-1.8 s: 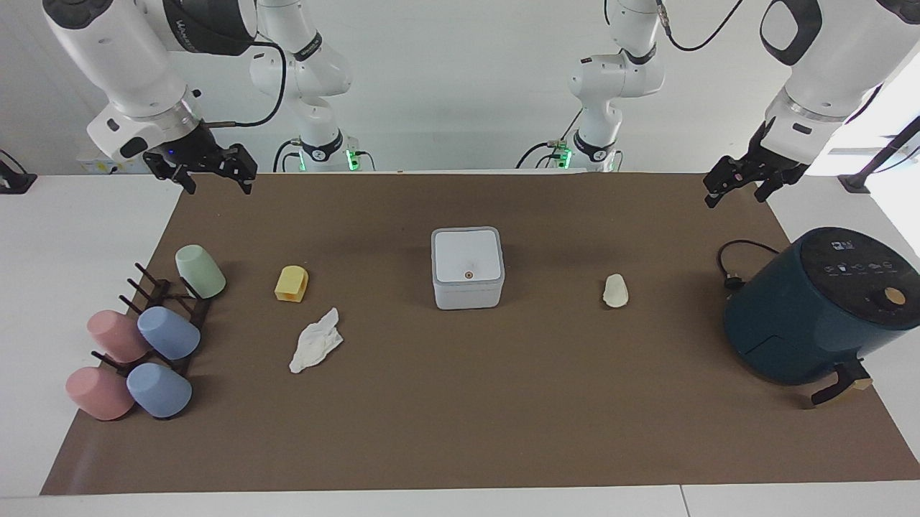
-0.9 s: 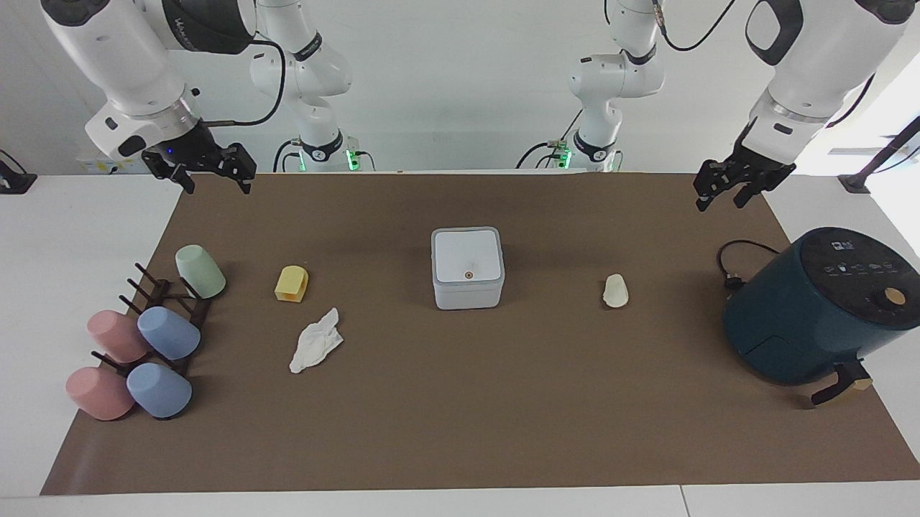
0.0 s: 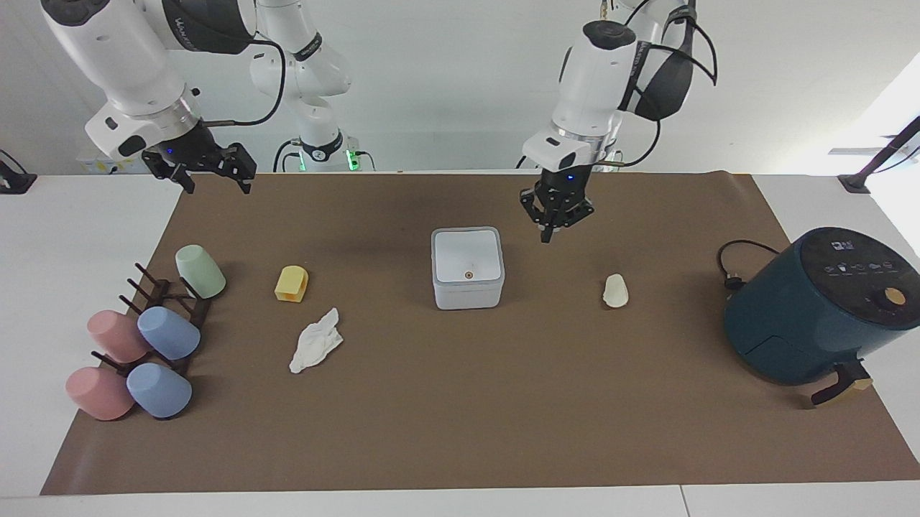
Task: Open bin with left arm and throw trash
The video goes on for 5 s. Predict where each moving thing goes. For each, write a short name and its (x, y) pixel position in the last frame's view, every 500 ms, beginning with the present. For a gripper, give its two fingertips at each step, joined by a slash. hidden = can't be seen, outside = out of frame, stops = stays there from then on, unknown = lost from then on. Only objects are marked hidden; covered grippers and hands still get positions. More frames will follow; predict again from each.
cream-colored scrap: (615, 292) (615, 292) (615, 292) (615, 292) (615, 292) (615, 292) (615, 292) (615, 292) (615, 292) (613, 291) (563, 265)
robot's left gripper: (542, 241)/(543, 242) (472, 269)/(473, 270) (470, 270)/(471, 270) (486, 240)/(487, 240) (568, 223)/(568, 223) (639, 231)/(672, 229) (667, 221)/(713, 219) (644, 280)/(685, 277) (609, 291)/(644, 291) (616, 295)/(621, 295) (578, 268)/(580, 267)

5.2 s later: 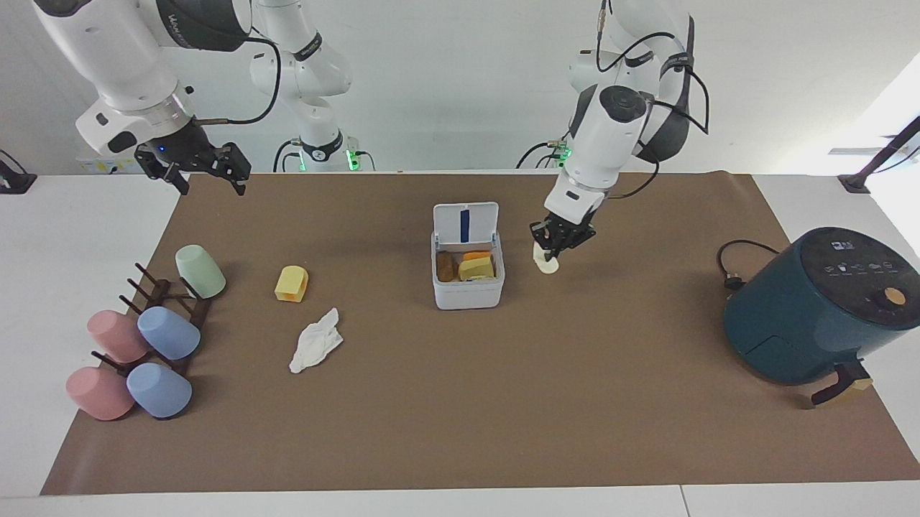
cream-colored scrap: (546, 257) (494, 249) (490, 248) (488, 247) (482, 245) (483, 261) (486, 271) stops
yellow food scrap: (292, 283) (292, 283) (292, 283) (292, 283) (292, 283) (292, 283) (292, 283) (294, 284) (303, 276) (399, 261) (467, 257)
robot's left gripper: (550, 261)/(552, 261) (493, 252)/(496, 252) (492, 252)/(495, 252) (490, 250)/(492, 250) (485, 248)/(487, 248) (477, 247)/(490, 248) (471, 240)/(511, 242) (534, 245)/(572, 243) (631, 238)/(672, 236) (687, 206)/(732, 205) (703, 197)/(751, 195)
robot's right gripper: (187, 191)/(240, 191) (187, 191)/(240, 191) (187, 191)/(240, 191) (187, 191)/(240, 191) (188, 191)/(241, 192) (244, 247)/(289, 244) (268, 290)/(307, 286) (285, 287)/(303, 285) (292, 278)/(295, 278) (397, 263)/(400, 263) (466, 256)/(468, 257)

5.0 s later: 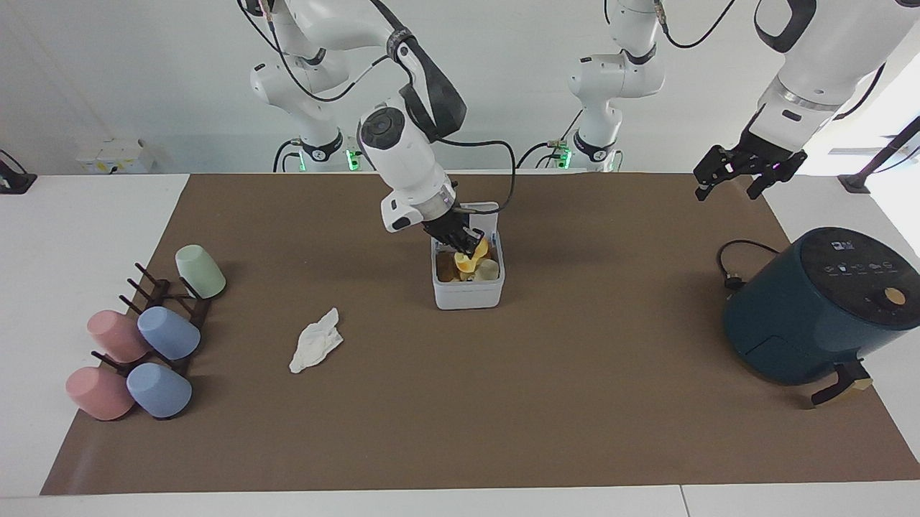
yellow food scrap: (470, 257) (447, 262) (454, 272) stops
crumpled white tissue: (316, 342) (316, 342) (316, 342) (316, 342) (316, 342) (316, 342) (319, 338) (373, 287) (445, 247) (465, 248) (467, 253)
robot's right gripper: (466, 256)/(469, 257) (443, 254)/(472, 263) (437, 251)/(475, 259) (346, 294)/(389, 291) (310, 316)/(351, 314) (304, 324)/(333, 322) (317, 316)/(317, 316) (363, 270)/(364, 270) (444, 228)/(444, 228) (471, 228)/(471, 228) (468, 232)/(471, 233)

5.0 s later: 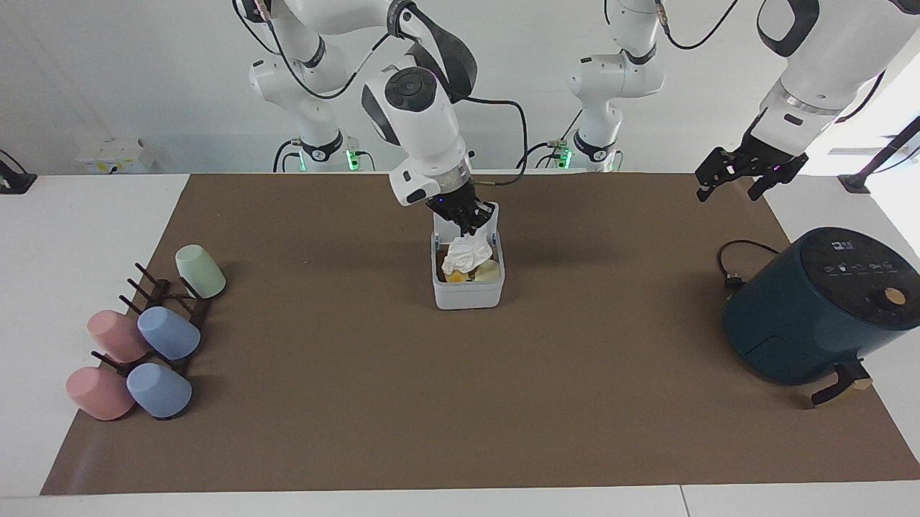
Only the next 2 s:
robot's right gripper: (467, 232)/(472, 233) (429, 233)/(467, 241) (327, 233)/(376, 238) (236, 183)/(290, 184) (224, 182)/(277, 182)

